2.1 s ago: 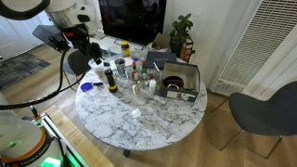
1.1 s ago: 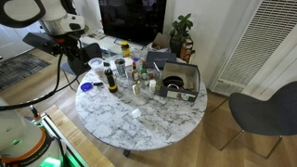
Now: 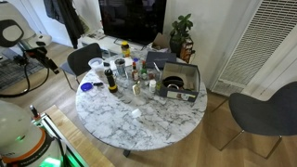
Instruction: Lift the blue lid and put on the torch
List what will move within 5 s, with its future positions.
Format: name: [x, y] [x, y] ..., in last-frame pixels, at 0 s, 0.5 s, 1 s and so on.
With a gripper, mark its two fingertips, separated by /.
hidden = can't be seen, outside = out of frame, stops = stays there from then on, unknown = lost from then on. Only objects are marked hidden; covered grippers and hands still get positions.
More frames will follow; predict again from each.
gripper: [58, 73]/[49, 67] [60, 73]/[51, 68] [65, 74]/[57, 68] [76, 81]/[69, 74] [82, 85]/[76, 78] [84, 86]/[78, 80] [87, 86]/[82, 80] [90, 88]/[85, 83] [89, 89]/[87, 86] stops

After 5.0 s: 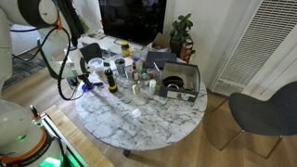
blue round lid: [88, 87] [88, 87] [88, 87] [88, 86] [85, 86] [82, 81] [82, 70] [86, 63] [93, 61] [98, 60] [101, 62]
gripper: [90, 88]/[88, 86] [90, 88]/[88, 86] [92, 89]/[90, 87] [91, 89]/[90, 88] [88, 89]/[88, 89] [84, 84]/[84, 84] [84, 74]/[84, 74] [87, 65]/[87, 64] [94, 63]/[94, 63] [97, 64]/[97, 64] [101, 66]/[101, 66]

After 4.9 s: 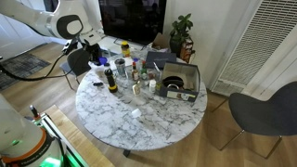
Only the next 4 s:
blue round lid: [100, 61] [105, 66] [106, 67] [107, 69] stops
gripper: [99, 65]/[99, 65] [104, 69]/[104, 69] [107, 71]/[107, 71] [107, 73]/[107, 73] [107, 74]/[107, 74] [108, 75]/[108, 73] [107, 75]/[107, 69] [102, 68]/[99, 60] [93, 64]/[83, 59]

